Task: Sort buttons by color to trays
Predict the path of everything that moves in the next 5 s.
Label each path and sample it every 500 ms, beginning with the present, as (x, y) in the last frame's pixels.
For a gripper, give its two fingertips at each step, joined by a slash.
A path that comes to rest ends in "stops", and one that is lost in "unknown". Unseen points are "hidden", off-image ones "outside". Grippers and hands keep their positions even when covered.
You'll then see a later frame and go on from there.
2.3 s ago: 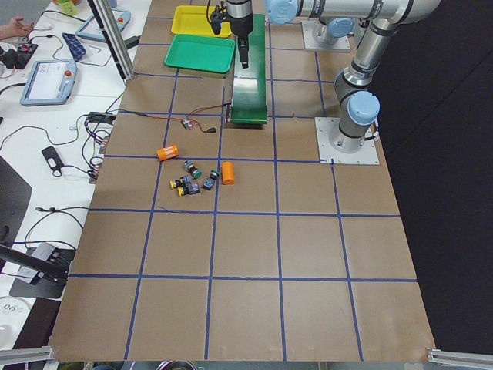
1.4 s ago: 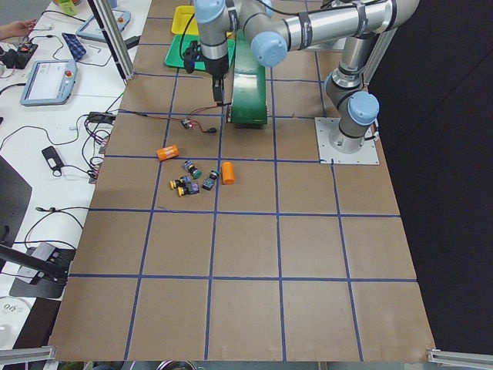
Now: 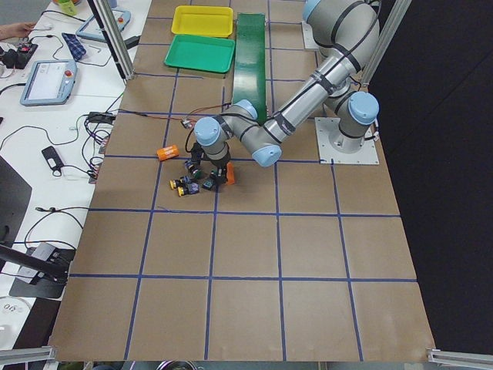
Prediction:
plain orange cylinder: (229, 173) (229, 159) (229, 145) (232, 129) (239, 111) (245, 98) (247, 98) (250, 97) hidden hidden (250, 88)
robot's left gripper: (226, 180)/(228, 160) (227, 182)/(229, 163) (226, 171)/(227, 152) (235, 120)/(237, 103) (246, 105)/(248, 89) (237, 105)/(239, 89) (229, 107)/(230, 89) (190, 118)/(193, 99) (159, 147)/(170, 131) (157, 155)/(171, 140) (163, 157)/(178, 144)

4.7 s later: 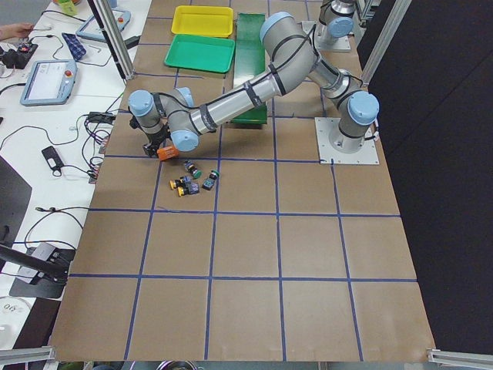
orange cylinder with white print: (167, 153) (174, 155) (176, 157) (178, 158) (181, 150) (183, 138) (190, 126) (213, 114) (235, 103) (242, 100) (243, 100)
robot's left gripper: (158, 155)/(172, 141) (166, 159)/(181, 145) (167, 160)/(180, 145) (171, 166)/(177, 148) (175, 168)/(177, 151) (178, 161)/(178, 152) (193, 129)/(190, 120) (225, 111)/(218, 104) (244, 103)/(236, 99) (254, 104)/(245, 101) (249, 108)/(235, 102)

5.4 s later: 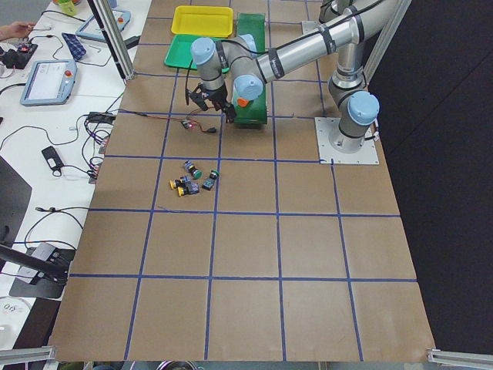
plain orange cylinder: hidden (251, 63) (251, 61) (251, 59) (251, 57) hidden hidden hidden hidden hidden (251, 45)
orange cylinder with white print: (244, 99) (245, 93) (245, 91) (245, 89) (245, 87) (246, 84) (246, 82) (247, 80) (248, 78) (248, 75) (249, 73)
green push button: (210, 180) (210, 180) (210, 180) (211, 180) (212, 179) (223, 152) (236, 120) (244, 101) (246, 100) stops
robot's left gripper: (232, 122)/(219, 111) (202, 162)/(199, 143) (205, 183)/(207, 163) (209, 192)/(209, 173) (211, 189)/(210, 174) (215, 168)/(212, 158) (231, 124)/(225, 116) (251, 110)/(244, 104) (239, 120)/(230, 107) (207, 161)/(205, 143) (194, 181)/(198, 162)

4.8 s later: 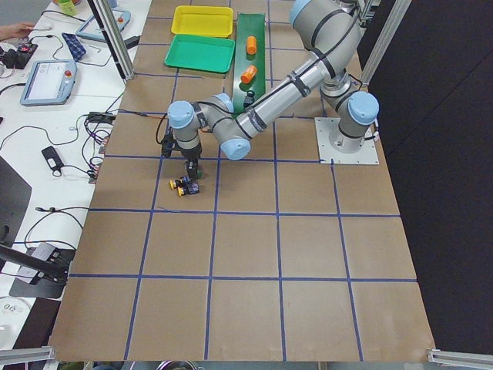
plain orange cylinder: (251, 45) (251, 43) (251, 41) (251, 39) (252, 36) (252, 34) (252, 32) (252, 30) (252, 28) stops
orange cylinder with white print: (249, 74) (249, 72) (250, 69) (250, 67) (250, 64) (250, 62) (250, 60) (250, 58) (250, 56) (250, 54) (250, 51)
green push button: (249, 99) (249, 96) (249, 94) (249, 92) (249, 90) (249, 87) (249, 85) (249, 83) hidden hidden hidden
green push button: (193, 170) (192, 171) (192, 173) (191, 172) (192, 169) (193, 167) (193, 167) (193, 163) (205, 147) (228, 121) (249, 97)
yellow push button: (180, 182) (180, 182) (179, 182) (179, 180) (182, 179) (187, 178) (194, 176) stops
robot's left gripper: (196, 177)/(198, 159) (195, 183)/(199, 165) (192, 184)/(197, 169) (191, 178)/(196, 164) (192, 167)/(198, 151) (186, 168)/(193, 153) (190, 170)/(195, 155) (190, 167)/(194, 159) (197, 148)/(198, 142) (228, 106)/(229, 101) (247, 99)/(247, 92)

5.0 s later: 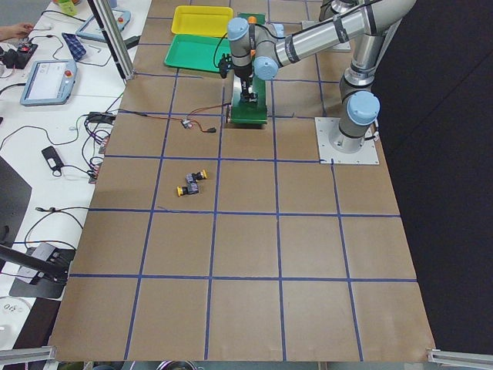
plain orange cylinder: (252, 25) (252, 23) (252, 21) (252, 20) (252, 18) (252, 16) (252, 14) (252, 13) (252, 11) (252, 9) hidden
orange cylinder with white print: (250, 52) (250, 49) (250, 47) (250, 45) (250, 43) (250, 42) (250, 40) (250, 37) (251, 35) stops
green push button: hidden hidden hidden (250, 68) (250, 66) (250, 64) (250, 61) (250, 59) (250, 56) (250, 54) hidden
green push button: (249, 97) (249, 94) (249, 92) (249, 89) (249, 86) (249, 84) (250, 82) (250, 80) (250, 77) (250, 75) hidden
yellow push button: (196, 177) (196, 177) (196, 177) (196, 177) (196, 177) (196, 178) (195, 178) (195, 178) (195, 178) (194, 178) (204, 161)
robot's left gripper: (247, 98)/(247, 93) (230, 100)/(229, 85) (199, 133)/(200, 115) (191, 174)/(192, 155) (198, 183)/(197, 164) (200, 189)/(198, 171) (198, 188)/(196, 174) (199, 187)/(196, 169) (200, 185)/(195, 168) (204, 184)/(199, 171) (200, 180)/(197, 174)
robot's right gripper: outside outside outside outside outside (251, 14)/(253, 2) (252, 22)/(254, 10) (254, 27)/(252, 15) (260, 25)/(250, 17) stops

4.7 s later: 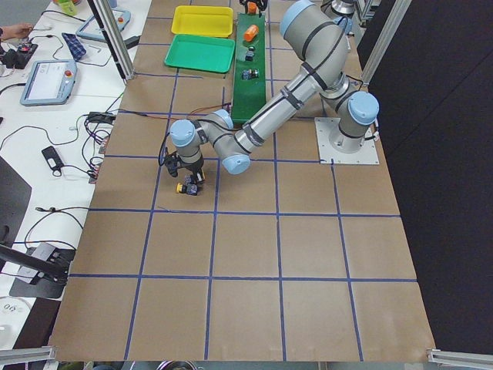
orange cylinder with white print: (251, 32) (251, 31) (251, 29) (251, 27) (251, 26) (250, 26) (250, 25) (250, 25) (251, 24) (251, 21) (252, 17)
green push button: (250, 53) hidden hidden hidden hidden (250, 42) (250, 41) (250, 40) (247, 37) (237, 33) (226, 28)
green push button: (250, 74) hidden hidden hidden hidden hidden hidden hidden (250, 58) hidden hidden
yellow push button: (194, 178) (210, 151) (227, 124) (243, 96) (244, 95) (245, 94) (245, 92) (245, 90) (246, 89) hidden hidden
yellow push button: (187, 189) (187, 189) (187, 189) (187, 189) (187, 189) (187, 189) (187, 189) (187, 189) (191, 181) (206, 153) (221, 126)
robot's left gripper: (202, 182)/(199, 174) (200, 174)/(198, 167) (226, 127)/(225, 121) (247, 102)/(248, 96) (246, 104)/(246, 95) (226, 126)/(225, 109) (193, 168)/(196, 149) (187, 196)/(192, 176) (193, 197)/(196, 182) (195, 182)/(197, 173) (221, 134)/(222, 126)
robot's right gripper: (260, 19)/(247, 16) (262, 23)/(248, 20) (263, 26)/(247, 24) (262, 29)/(246, 28) (261, 33)/(245, 31) (259, 34)/(244, 32) (258, 36)/(244, 35) (256, 38)/(245, 37) (254, 39)/(247, 38) (251, 36)/(244, 35) (237, 33)/(230, 32)

